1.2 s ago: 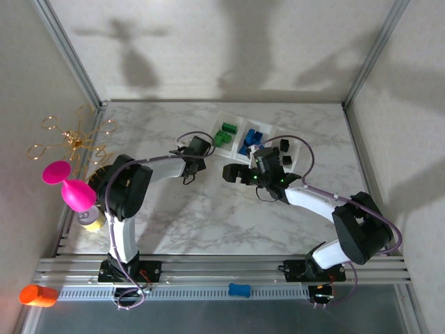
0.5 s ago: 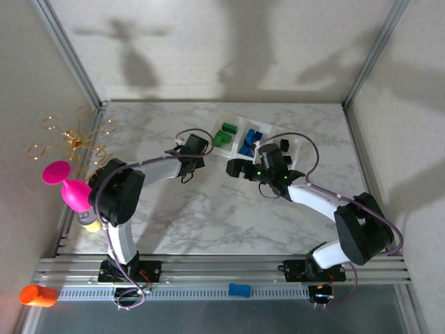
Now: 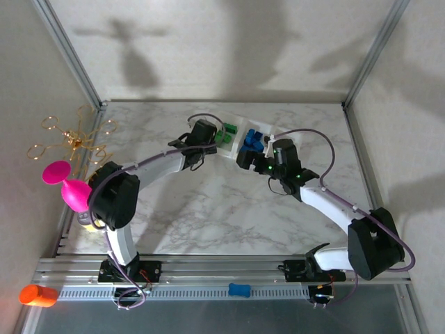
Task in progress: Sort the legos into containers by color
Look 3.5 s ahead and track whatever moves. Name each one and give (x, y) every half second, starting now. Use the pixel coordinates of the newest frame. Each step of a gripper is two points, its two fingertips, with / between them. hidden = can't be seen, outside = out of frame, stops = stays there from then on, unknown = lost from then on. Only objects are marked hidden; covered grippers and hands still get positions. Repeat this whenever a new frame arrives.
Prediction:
robot's left gripper: (203, 142)/(210, 141) (218, 130)/(224, 129) (220, 128)/(229, 128) (198, 131)/(215, 128) (144, 154)/(168, 146) (126, 154)/(150, 146) (124, 162)/(149, 156) (124, 163)/(148, 157)
robot's right gripper: (239, 157)/(257, 161) (244, 157)/(262, 162) (247, 155)/(265, 161) (267, 145)/(288, 152) (307, 153)/(329, 163) (303, 160)/(326, 165) (299, 159)/(322, 162) (298, 159)/(322, 162)

